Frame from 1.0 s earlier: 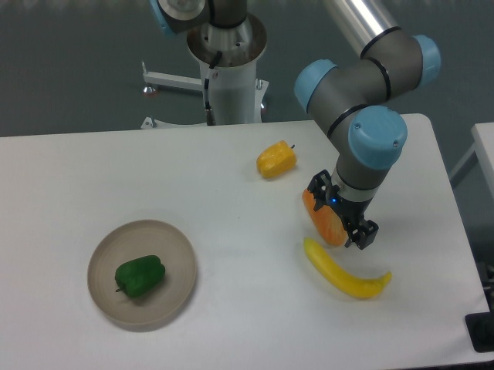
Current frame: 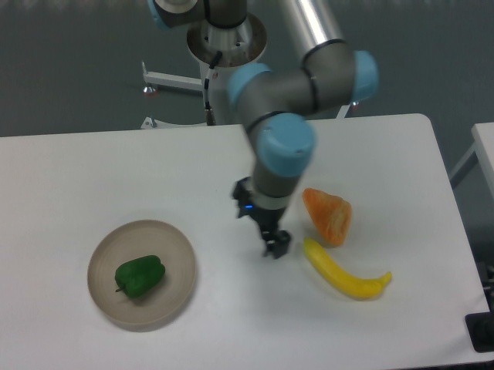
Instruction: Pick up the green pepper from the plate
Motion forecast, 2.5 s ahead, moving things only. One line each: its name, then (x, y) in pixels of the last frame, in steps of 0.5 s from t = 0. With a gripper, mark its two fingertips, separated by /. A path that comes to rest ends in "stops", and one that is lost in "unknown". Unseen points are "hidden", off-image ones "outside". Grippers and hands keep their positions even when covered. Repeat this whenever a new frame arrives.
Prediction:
green pepper: (140, 276) (140, 276) (140, 276) (140, 276) (137, 277) (219, 255)
gripper: (267, 252)/(243, 216) (193, 256)/(166, 224) (167, 273)/(141, 243) (163, 284)/(137, 254) (143, 274)/(143, 274) (214, 252)/(214, 252)

